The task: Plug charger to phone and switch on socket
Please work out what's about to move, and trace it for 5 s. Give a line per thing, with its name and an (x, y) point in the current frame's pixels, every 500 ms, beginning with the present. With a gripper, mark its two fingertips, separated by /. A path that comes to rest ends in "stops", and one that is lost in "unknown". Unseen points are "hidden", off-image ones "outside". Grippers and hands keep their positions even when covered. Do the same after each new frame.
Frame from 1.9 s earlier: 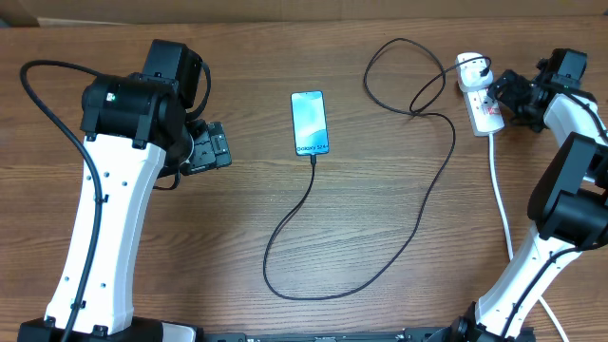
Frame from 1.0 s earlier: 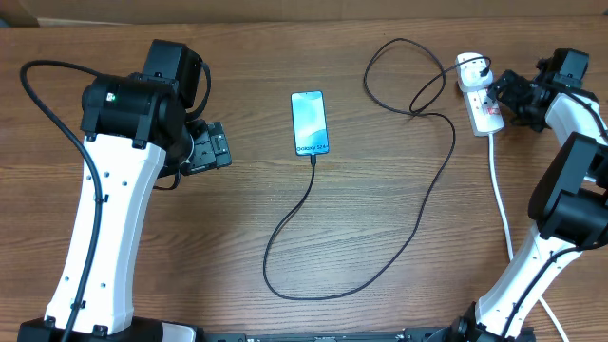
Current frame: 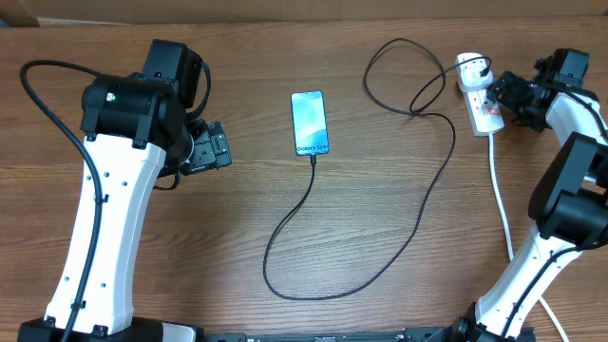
robot's right gripper: (491, 91)/(524, 112) (489, 94)/(522, 114) (527, 55)/(567, 80) (539, 75)/(585, 107) (543, 124)/(597, 156) (518, 164)/(568, 196) (504, 189)/(553, 223) (504, 189)/(553, 223) (505, 188)/(554, 222) (487, 176)/(541, 196) (488, 189)/(546, 202)

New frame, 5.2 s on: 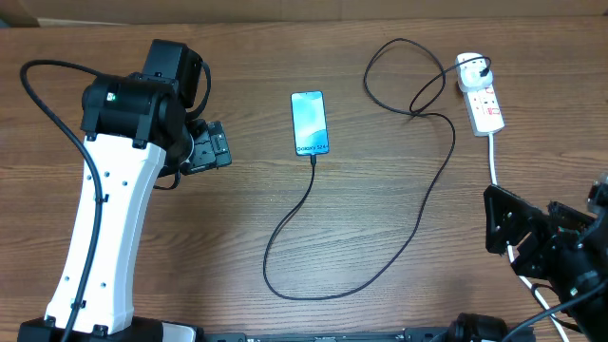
robot's right gripper: (490, 191)/(550, 203) (494, 195)/(558, 202) (461, 190)/(517, 188) (453, 190)/(506, 185) (448, 185)/(500, 179) (448, 196)/(502, 186) (444, 195)/(497, 184) (448, 188)/(502, 178) (458, 182)/(513, 177) (463, 180)/(517, 178) (466, 179)/(517, 181)

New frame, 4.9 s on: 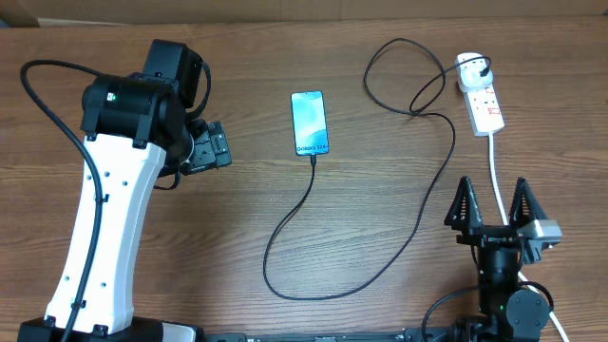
robot's right gripper: (467, 179)/(519, 180) (463, 182)/(511, 189) (454, 187)/(505, 191) stops

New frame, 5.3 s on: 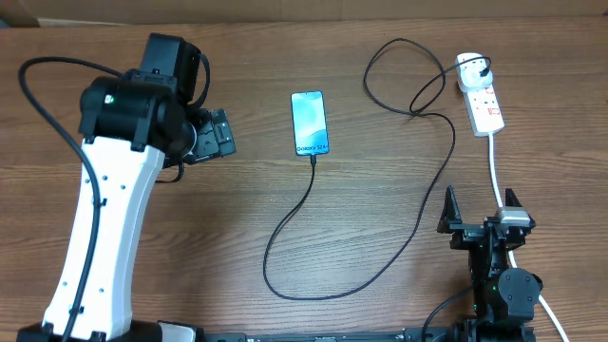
robot's left gripper: (166, 160)/(222, 144) (155, 163)/(214, 145) (165, 169)/(219, 152) (158, 197)/(212, 182) (173, 189)/(224, 185) (176, 186)/(228, 191) (172, 192)/(226, 201) (163, 194)/(219, 203) (160, 191)/(218, 202) (149, 186)/(212, 198) (134, 186)/(204, 202)

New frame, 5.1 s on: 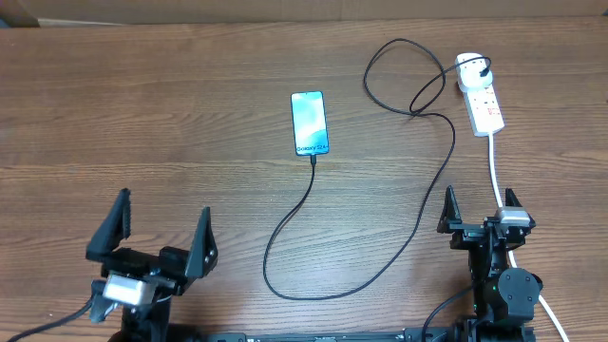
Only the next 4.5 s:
robot's left gripper: (129, 189)/(201, 206) (108, 205)/(190, 225) (101, 220)/(188, 242) (131, 193)/(206, 208) (142, 187)/(209, 196) (146, 186)/(205, 189) (162, 201)/(213, 198) stops

